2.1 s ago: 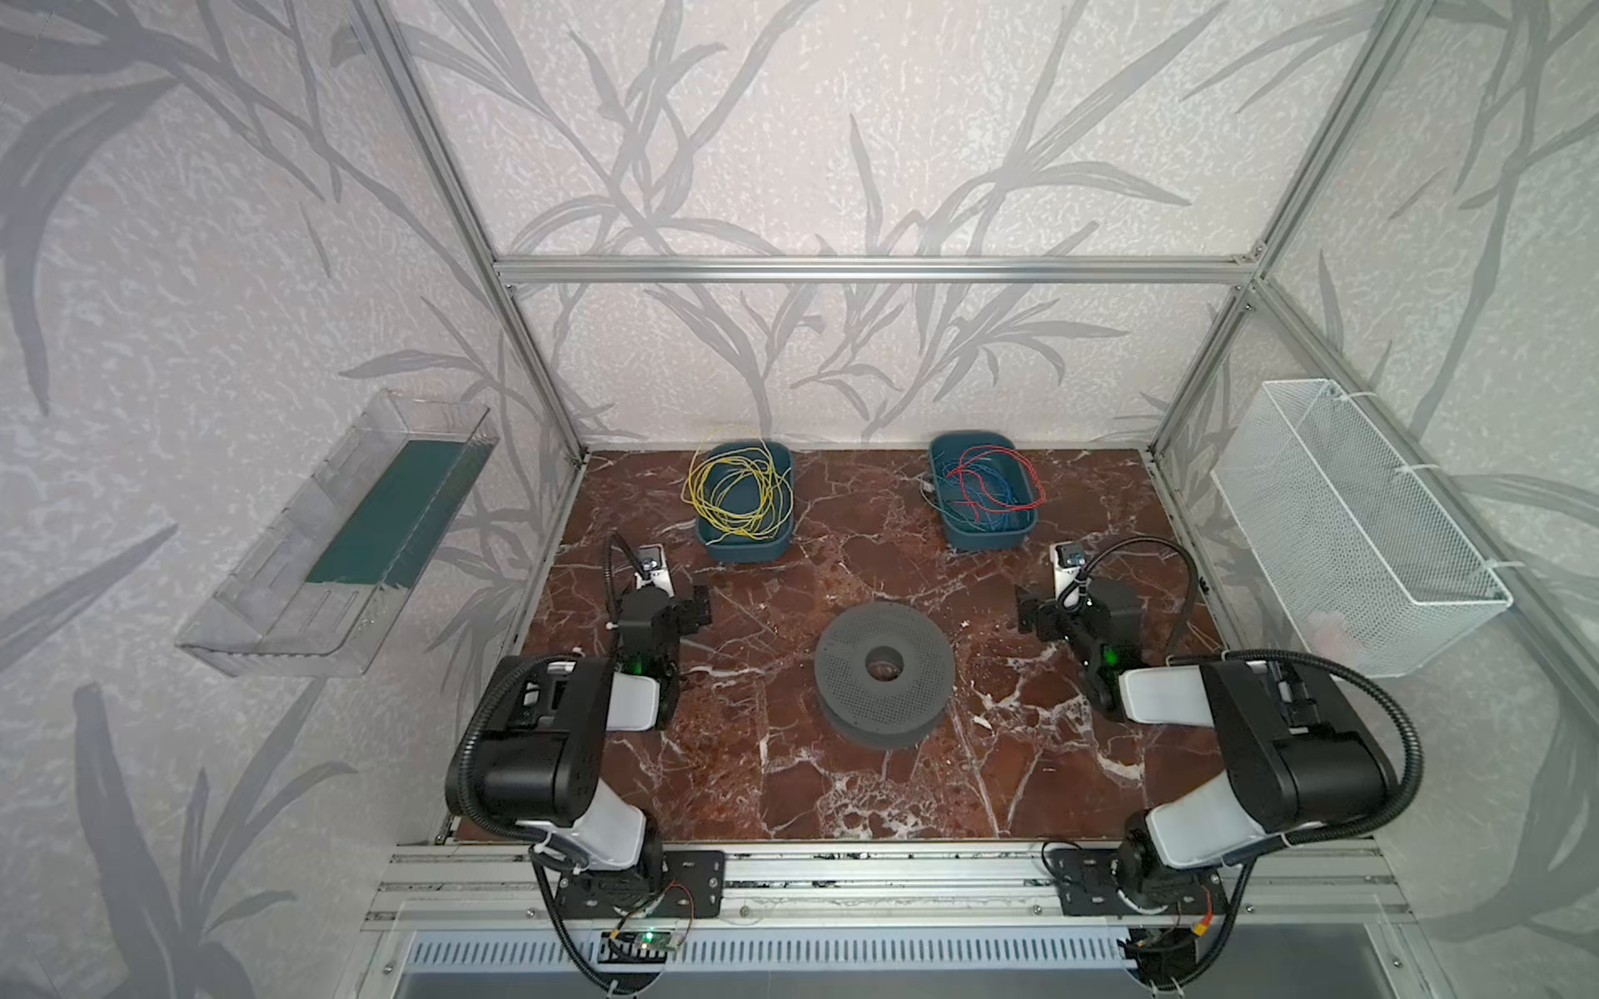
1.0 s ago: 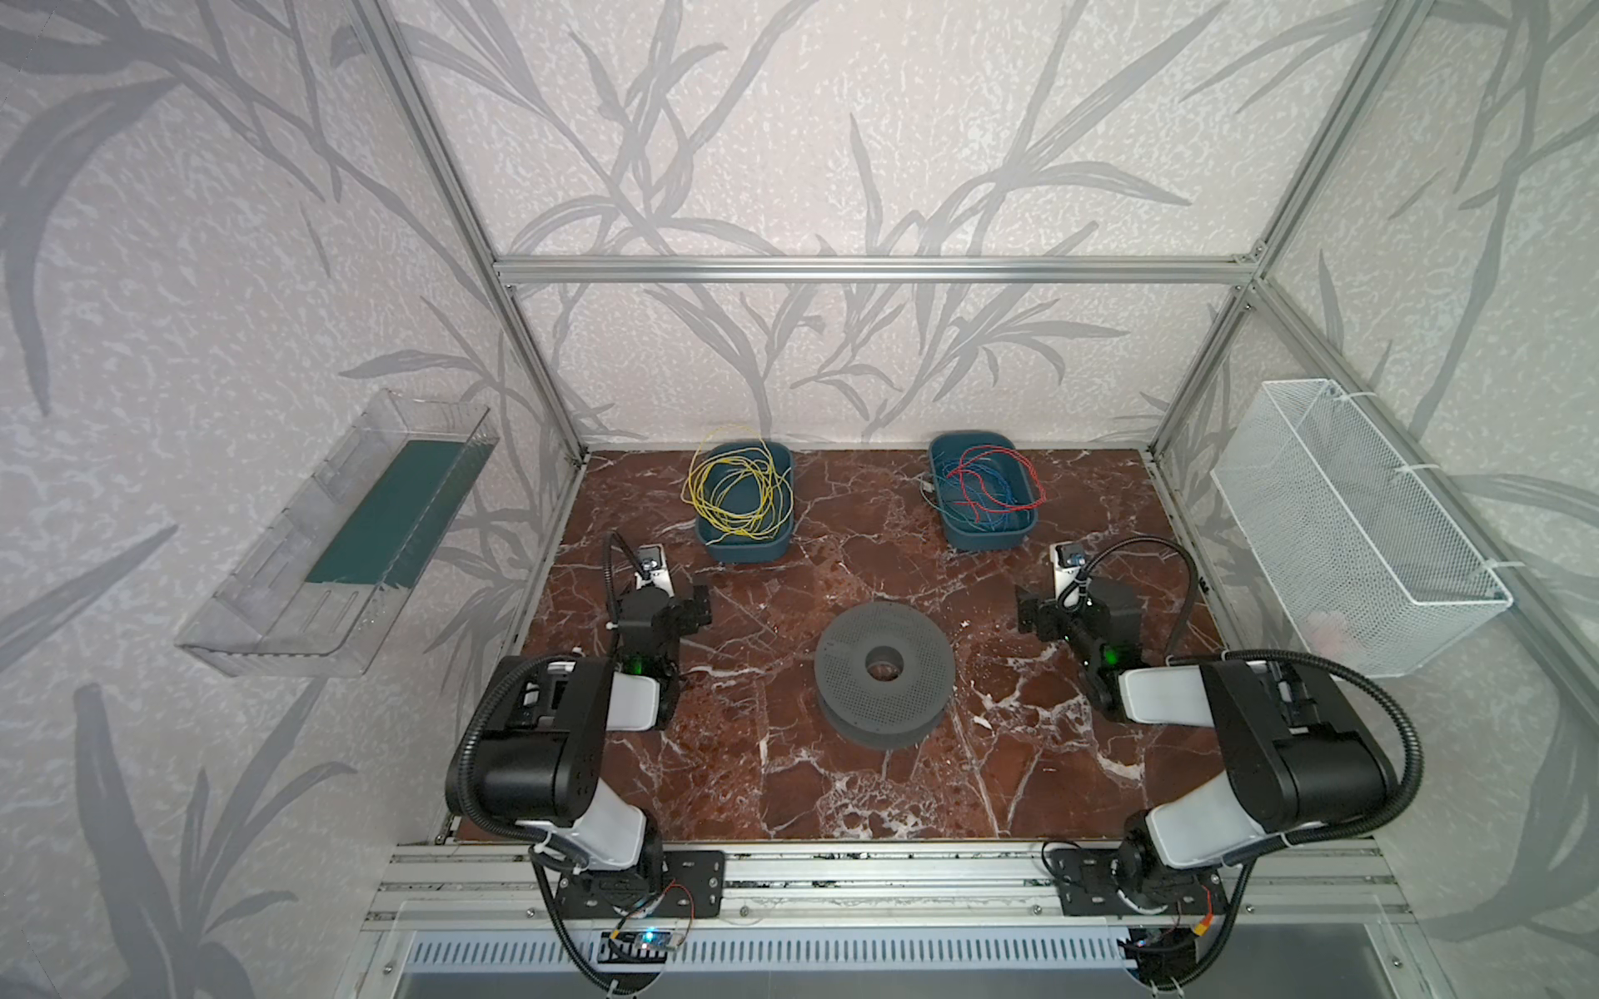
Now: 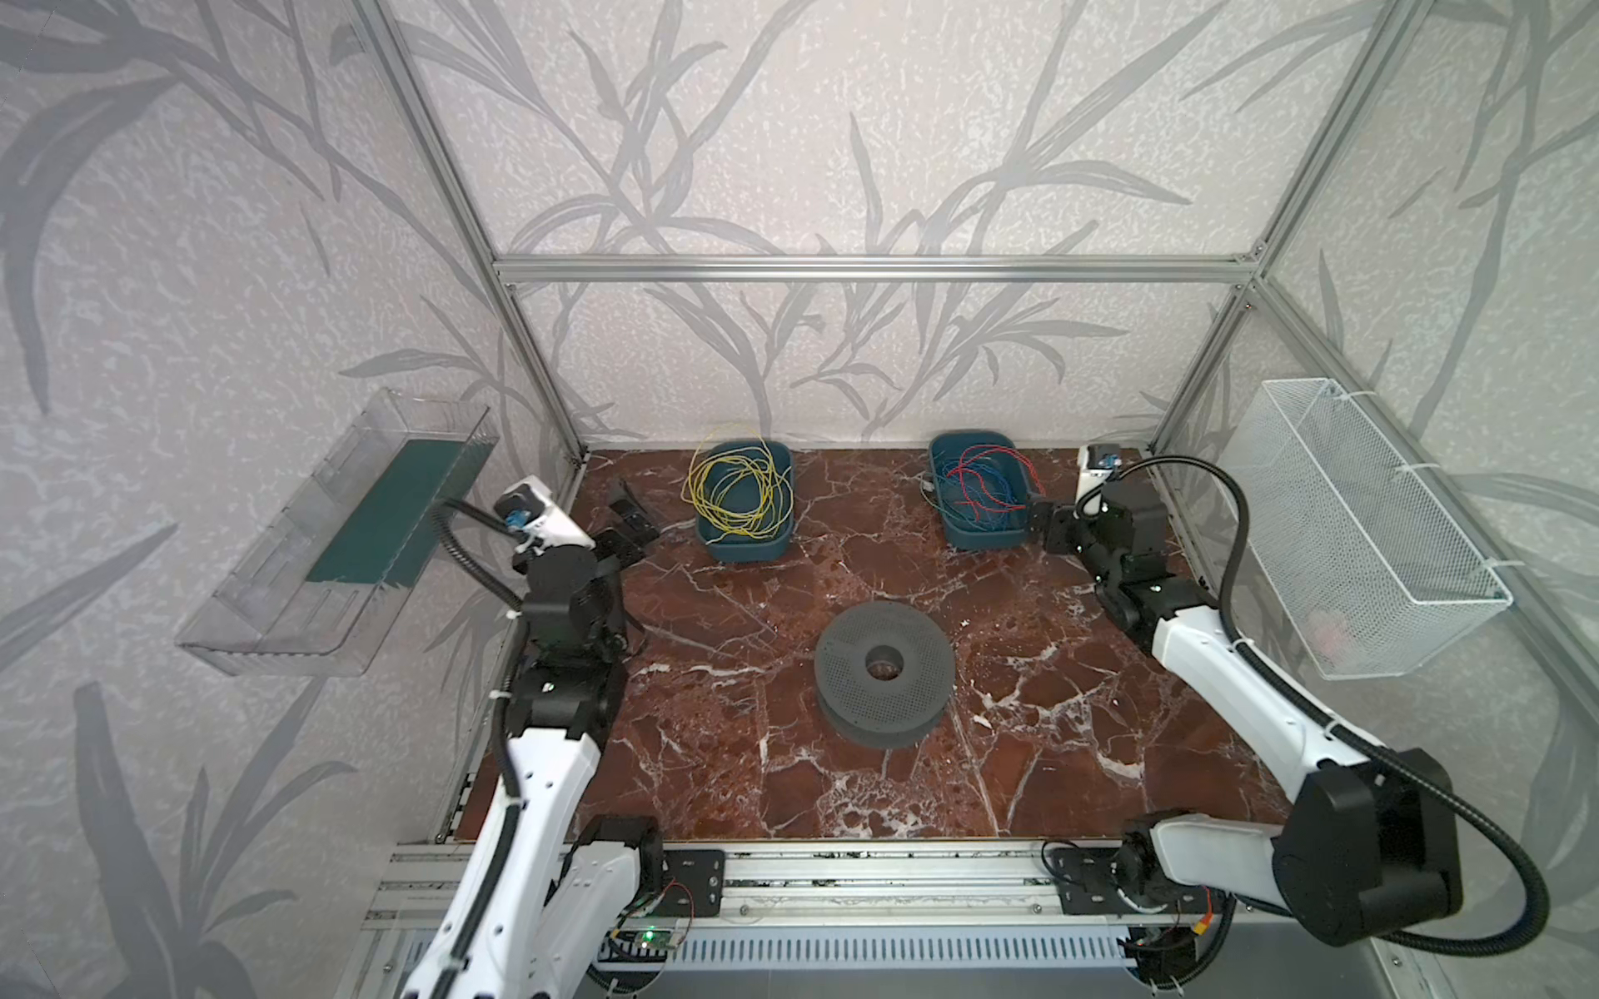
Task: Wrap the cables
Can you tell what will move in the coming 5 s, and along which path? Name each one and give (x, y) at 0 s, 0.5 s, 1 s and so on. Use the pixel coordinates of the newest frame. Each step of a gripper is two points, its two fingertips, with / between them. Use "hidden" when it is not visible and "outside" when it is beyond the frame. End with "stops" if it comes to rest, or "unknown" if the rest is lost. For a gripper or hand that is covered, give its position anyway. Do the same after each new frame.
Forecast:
teal plastic bin: (982, 490) (982, 490) (982, 490) (980, 490) (965, 489) (918, 486) (871, 483) (844, 491) stops
red cable: (994, 485) (994, 485) (994, 485) (991, 484) (977, 482) (928, 480) (879, 477) (853, 484) stops
left gripper: (647, 507)/(622, 482) (683, 569)/(660, 536) (710, 576)/(688, 547) (730, 582)/(714, 557) (735, 582)/(719, 560) (735, 584)/(718, 561) (735, 586)/(717, 562) (735, 587)/(717, 562) (740, 591)/(725, 566) (780, 607)/(768, 585) (832, 656)/(824, 638)
right gripper: (1027, 519)/(1044, 502) (1041, 509)/(1051, 485) (1039, 511)/(1049, 487) (1028, 518)/(1036, 497) (1013, 513)/(1020, 493) (958, 507)/(962, 485) (903, 501)/(904, 476) (878, 509)/(880, 484) (881, 518)/(884, 496) (909, 542)/(919, 518) (939, 643)/(946, 626)

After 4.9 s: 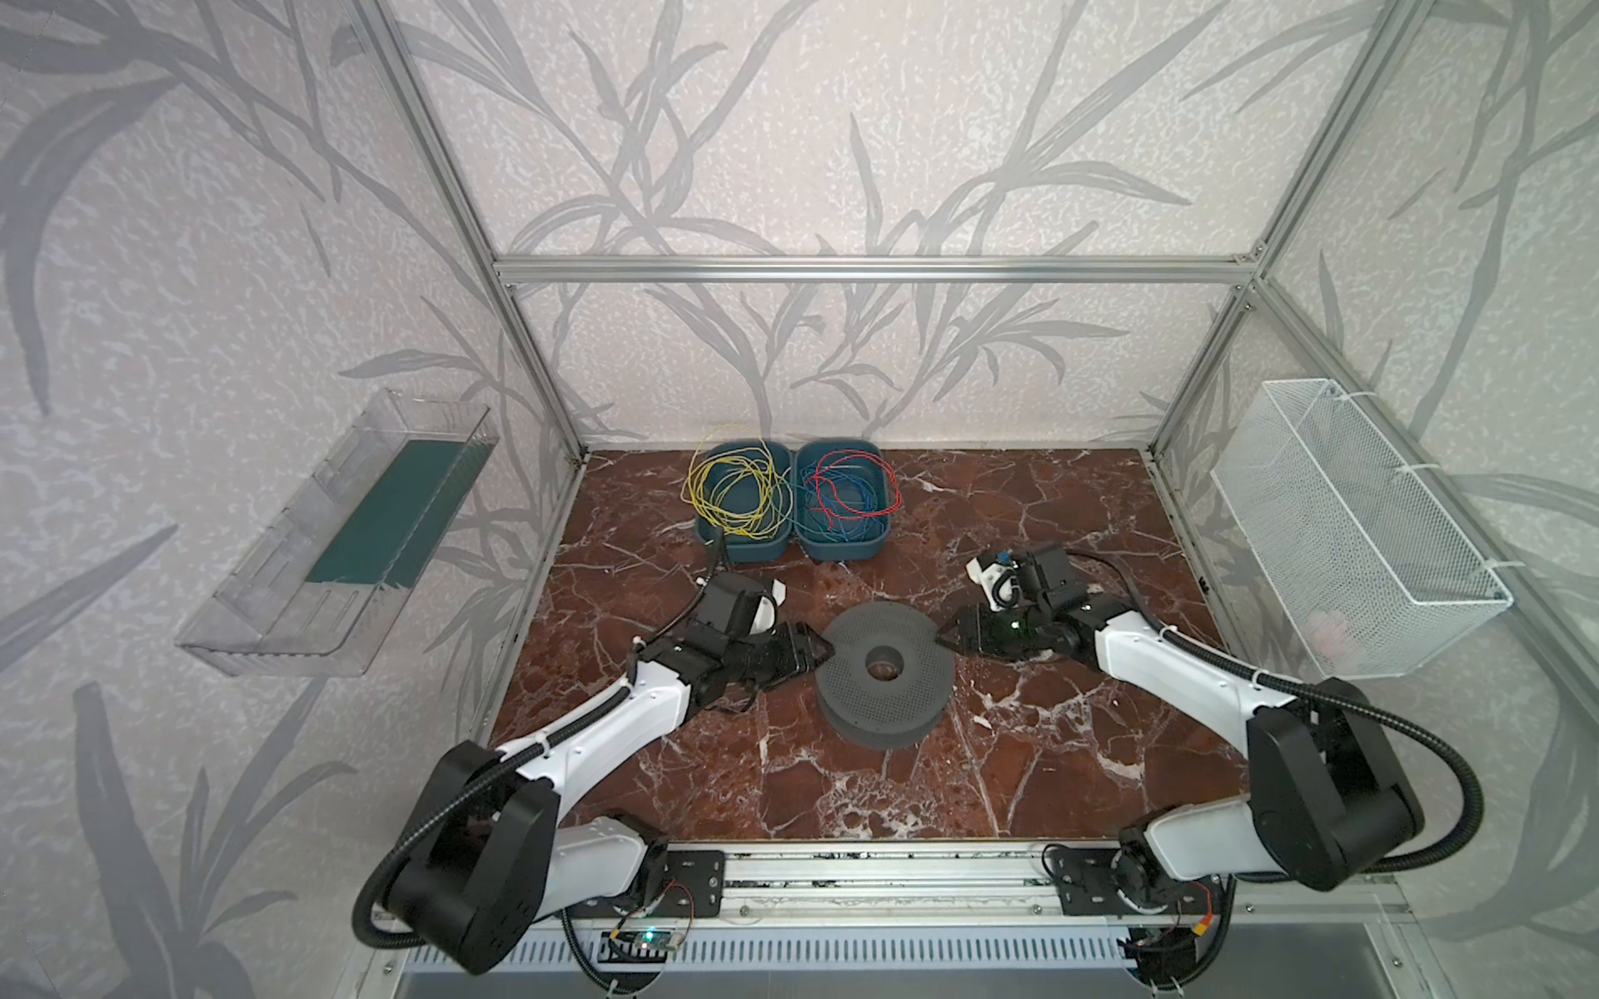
gray round spool: (884, 672) (884, 663) (851, 654) (822, 647) stops
left gripper: (830, 657)/(822, 639) (845, 648)/(840, 631) (816, 637)/(811, 620) (782, 616)/(776, 598) (752, 566)/(746, 548) (723, 516)/(716, 497) (708, 484)/(702, 464) (709, 471)/(706, 453) stops
right gripper: (939, 642)/(947, 624) (935, 653)/(943, 635) (901, 645)/(908, 629) (877, 634)/(885, 619) (897, 621)/(905, 606) (916, 609)/(926, 594) (930, 599)/(939, 584) (935, 594)/(945, 579) (939, 592)/(949, 577) stops

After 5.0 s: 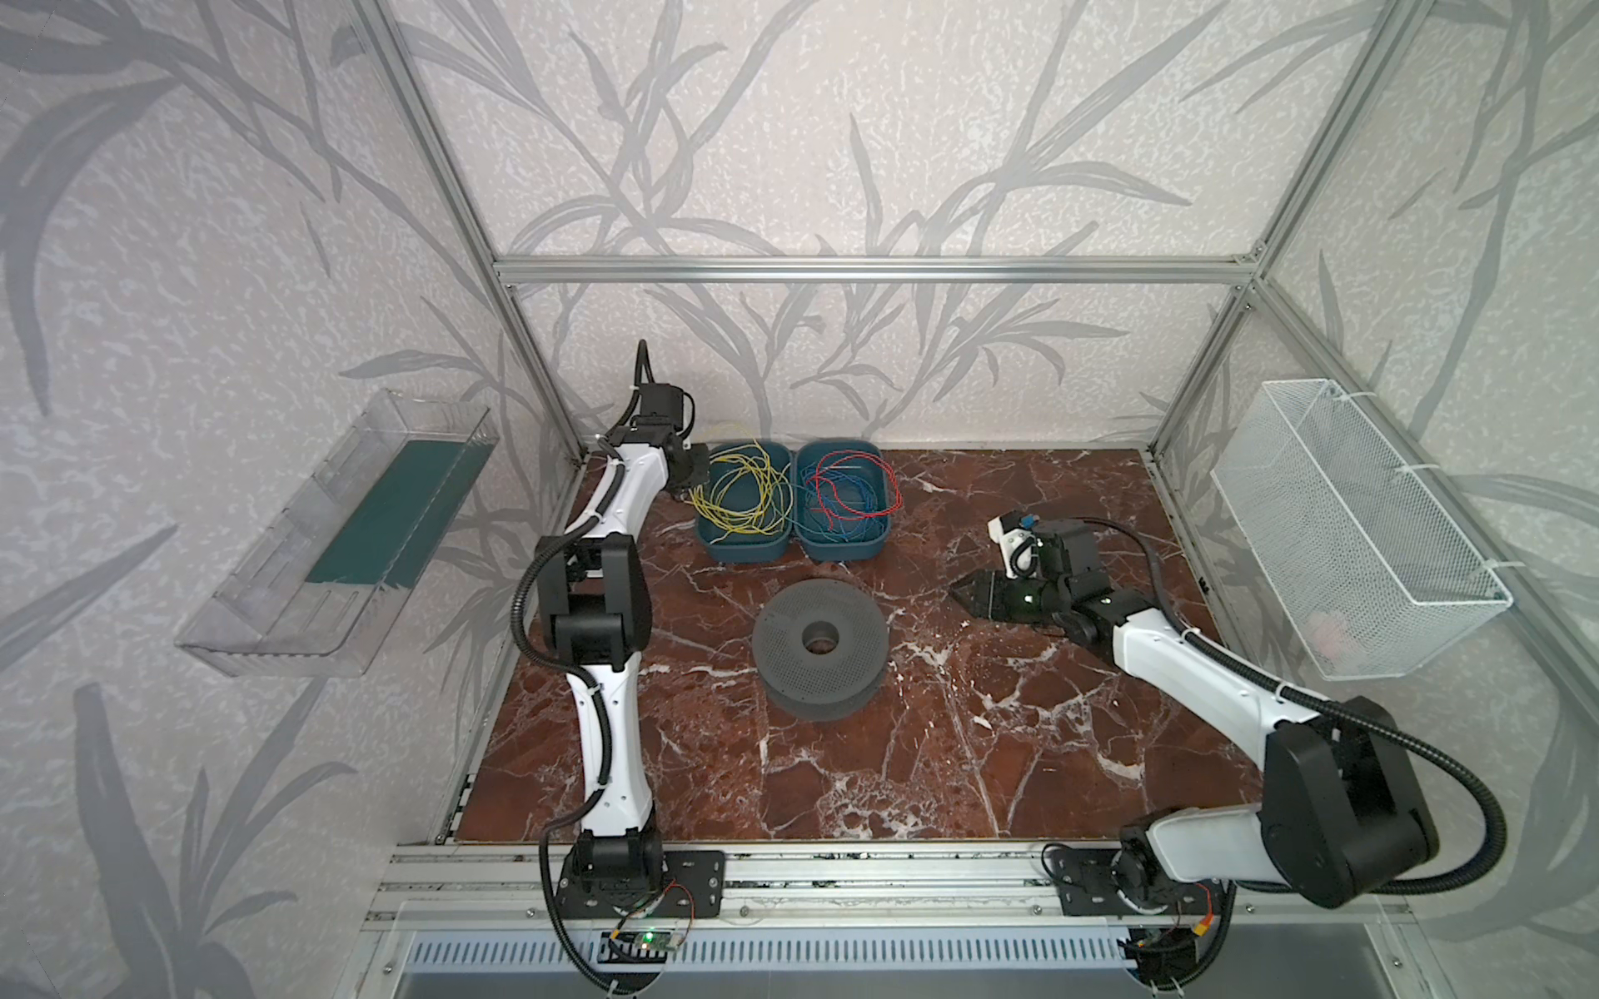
yellow cable: (737, 485) (722, 455) (772, 417) (757, 340) (760, 375) (739, 354) (738, 367) (742, 367) (744, 362) (697, 367) (718, 338)
yellow cable: (740, 492) (720, 480) (772, 462) (760, 392) (762, 450) (750, 419) (748, 436) (750, 432) (750, 425) (757, 532) (883, 519)
left gripper: (707, 465)/(707, 457) (707, 415)/(707, 407) (752, 392)/(752, 385) (727, 360)/(727, 352) (729, 397)/(727, 390) (721, 376)/(718, 368) (723, 368)/(720, 361) (725, 365)/(722, 357) (725, 362)/(722, 355) (665, 327)/(662, 320) (644, 304)/(640, 296)
right gripper: (949, 592)/(959, 577) (952, 594)/(959, 579) (952, 594)/(959, 579) (939, 587)/(949, 574) (872, 529)/(877, 504) (838, 512)/(849, 489) (804, 491)/(813, 467) (772, 495)/(777, 475) (775, 457)/(777, 450) (815, 554)/(815, 547) (942, 557)/(944, 550)

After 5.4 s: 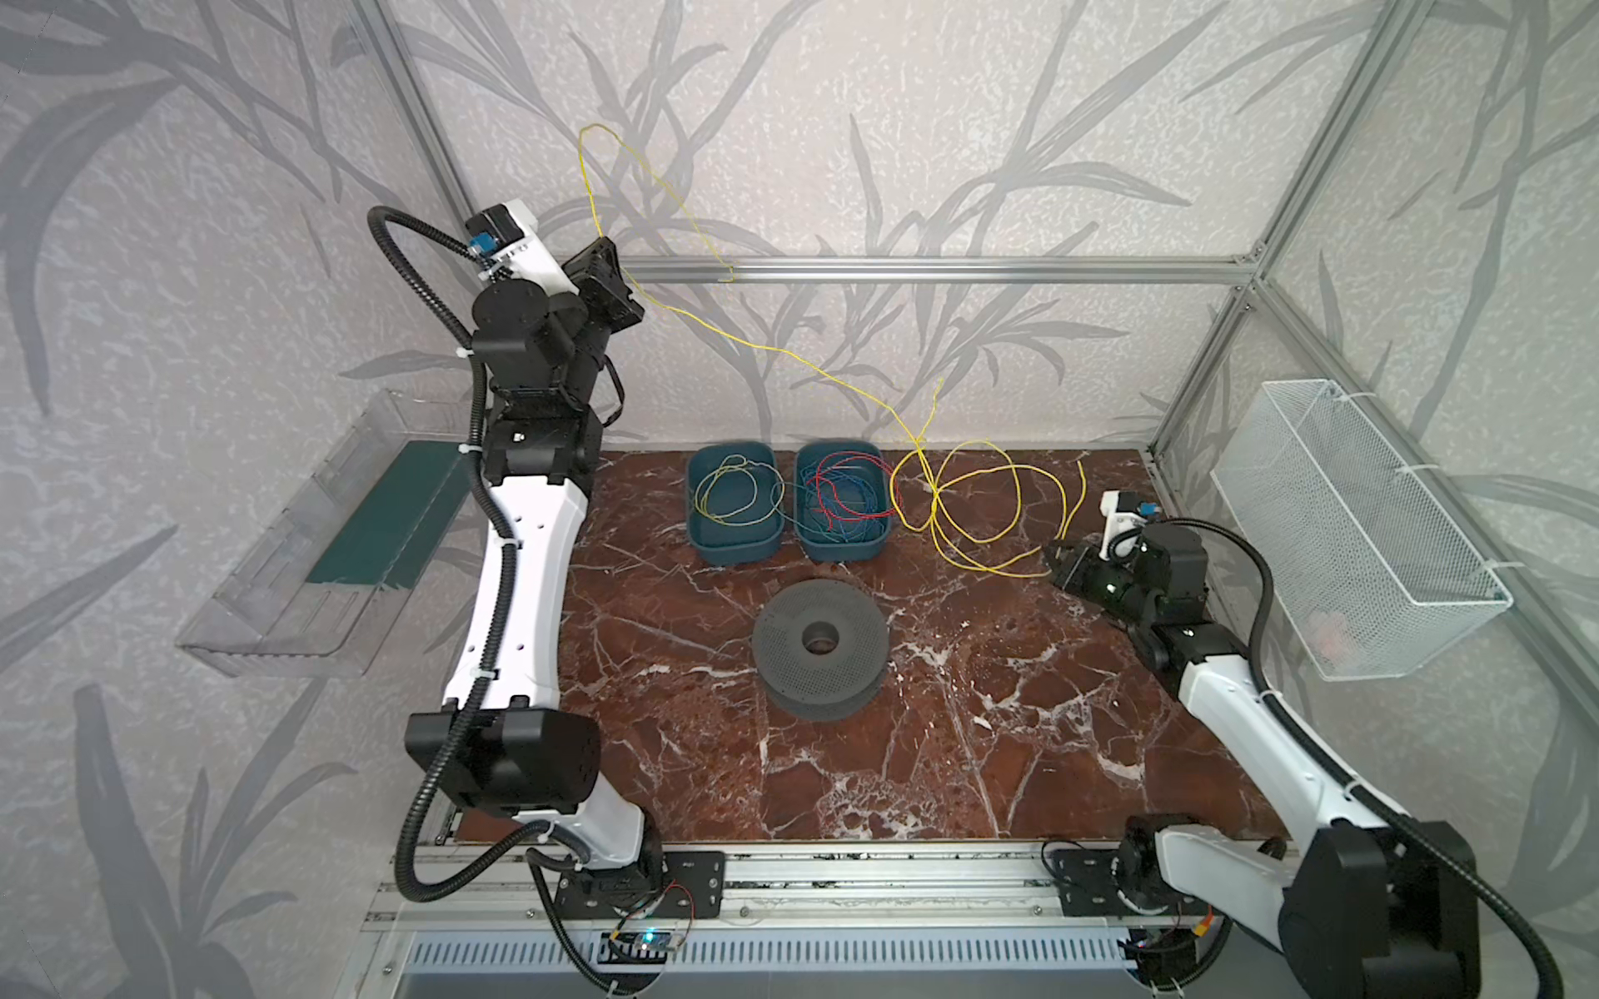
yellow cable: (735, 315) (770, 335) (792, 440) (809, 490) (817, 502) (827, 504) (849, 490) (863, 466) (831, 421) (799, 376) (836, 426)
yellow cable: (984, 509) (1020, 532) (990, 533) (954, 540) (932, 555) (932, 556) (947, 539) (959, 515) (932, 493) (906, 470) (897, 520)
left gripper: (627, 285)/(622, 277) (662, 302)/(660, 295) (715, 406)/(714, 395) (792, 427)/(792, 415) (859, 450)/(857, 440) (869, 487)/(871, 479) (861, 473)/(862, 466) (839, 441)/(839, 434) (787, 411)/(787, 404) (734, 381)/(734, 374) (773, 407)/(773, 399)
right gripper: (1044, 559)/(1047, 552) (1071, 586)/(1073, 578) (1028, 559)/(1031, 551) (993, 553)/(995, 546) (972, 565)/(974, 557) (972, 566)/(974, 559) (999, 576)/(1002, 569) (1032, 588)/(1035, 580) (1046, 592)/(1049, 585) (1060, 596)/(1062, 589) (980, 553)/(992, 537)

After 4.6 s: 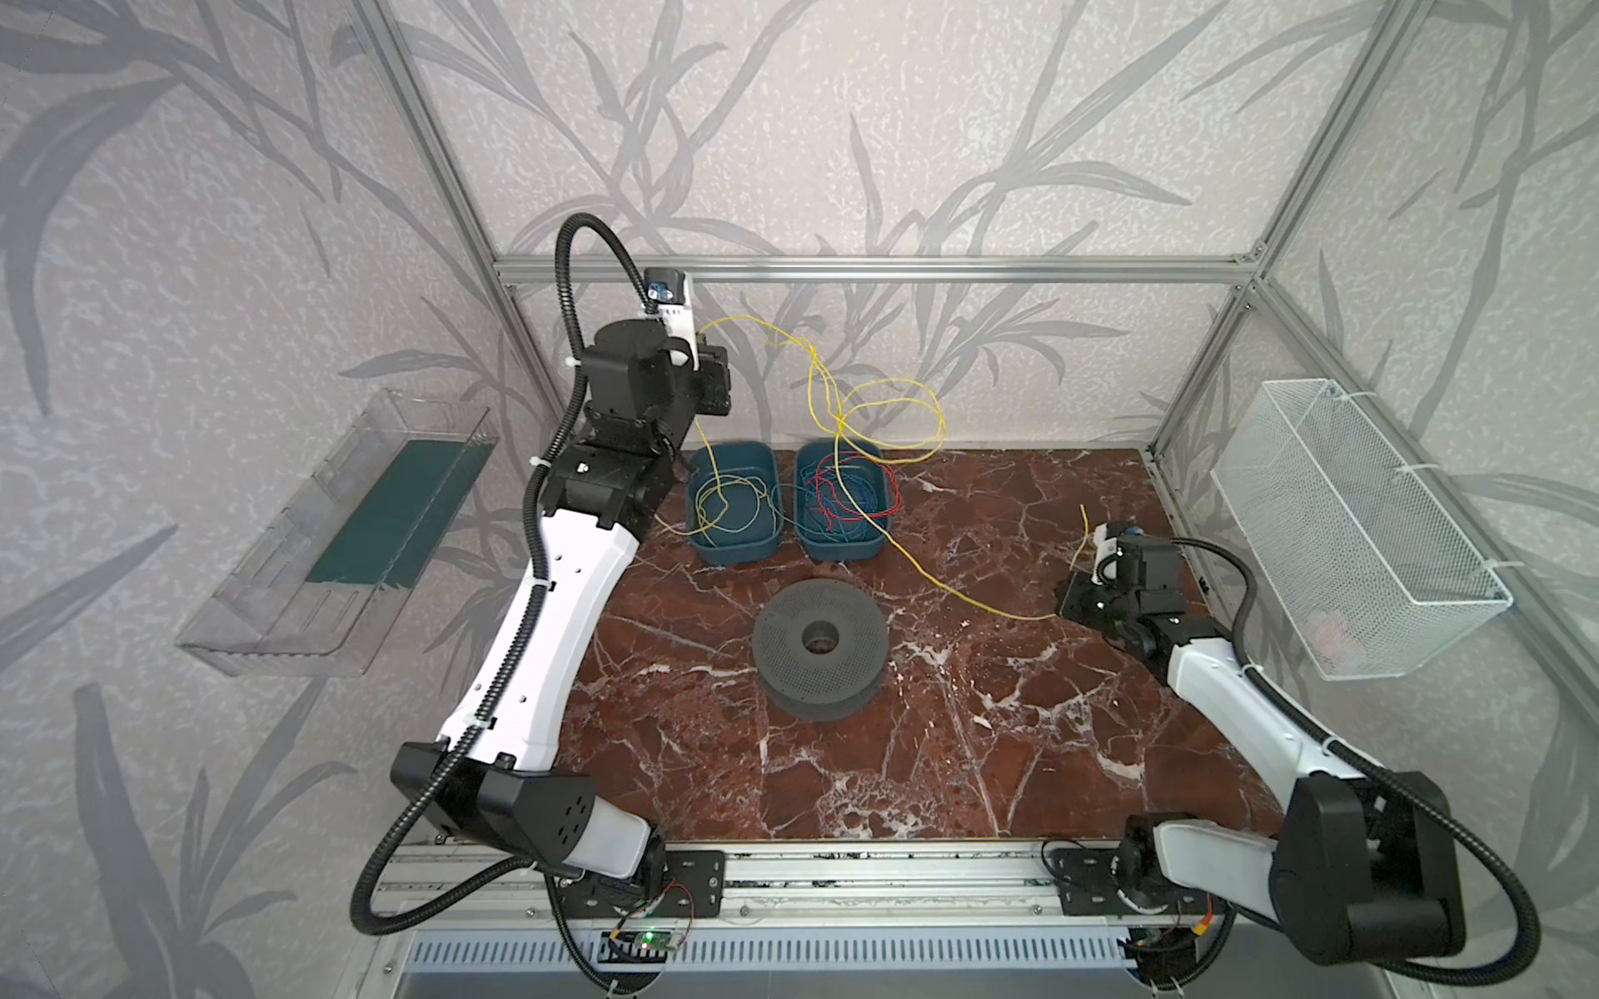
yellow cable: (795, 370) (836, 426) (834, 430) (833, 432) (836, 440) (837, 442) (835, 451) (831, 460) (826, 468) (817, 469) (783, 427)
yellow cable: (902, 467) (896, 522) (882, 533) (870, 539) (874, 543) (880, 537) (888, 527) (913, 513) (944, 498) (981, 488) (1044, 514)
left gripper: (727, 377)/(727, 370) (774, 406)/(774, 399) (780, 405)/(780, 397) (782, 406)/(782, 399) (782, 411)/(782, 403) (782, 414)/(782, 406) (778, 427)/(778, 420) (769, 446)/(769, 439) (757, 465)/(757, 458) (739, 474)/(739, 467) (686, 416)/(686, 408)
right gripper: (1062, 597)/(1064, 589) (969, 551)/(982, 535) (896, 552)/(911, 532) (868, 555)/(879, 534) (887, 503)/(899, 479) (888, 488)/(895, 474) (894, 471)/(899, 462) (943, 465)/(949, 457) (1007, 465)/(1012, 457) (1066, 476)/(1071, 468) (1095, 554)/(1099, 547)

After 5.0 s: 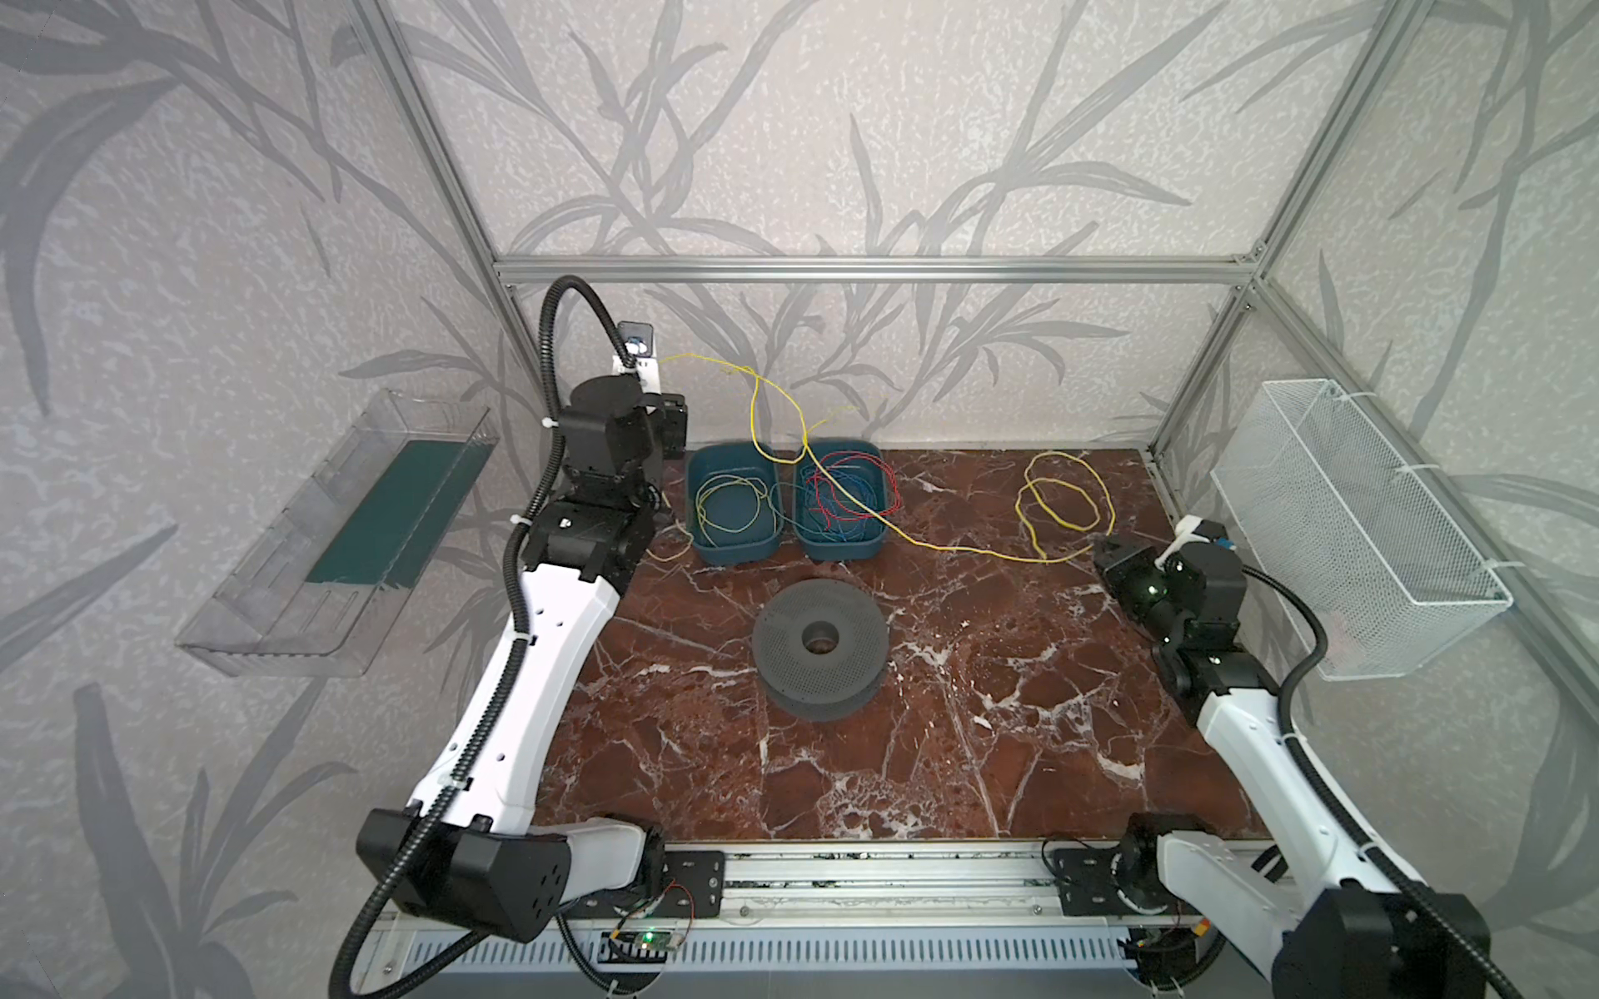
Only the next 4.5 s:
yellow cable: (782, 430) (803, 400) (853, 476) (865, 468) (871, 463) (871, 466) (868, 470) (863, 470) (813, 412) (783, 401)
yellow cable: (1044, 512) (1036, 543) (954, 597) (940, 595) (937, 593) (938, 610) (932, 633) (972, 564) (1000, 582) (1006, 594)
left gripper: (685, 420)/(685, 412) (714, 372)/(714, 365) (810, 445)/(810, 437) (819, 448)/(819, 441) (822, 450)/(822, 442) (821, 453)/(821, 445) (820, 464)/(820, 457) (824, 473)/(824, 466) (765, 426)/(765, 418) (720, 425)/(719, 418)
right gripper: (1094, 552)/(1099, 544) (1091, 586)/(1096, 579) (1014, 608)/(1017, 601) (971, 593)/(979, 580) (911, 567)/(921, 552) (896, 560)/(900, 552) (931, 582)/(934, 575) (974, 538)/(981, 533) (1005, 543)/(1012, 538) (1009, 549)/(1017, 544)

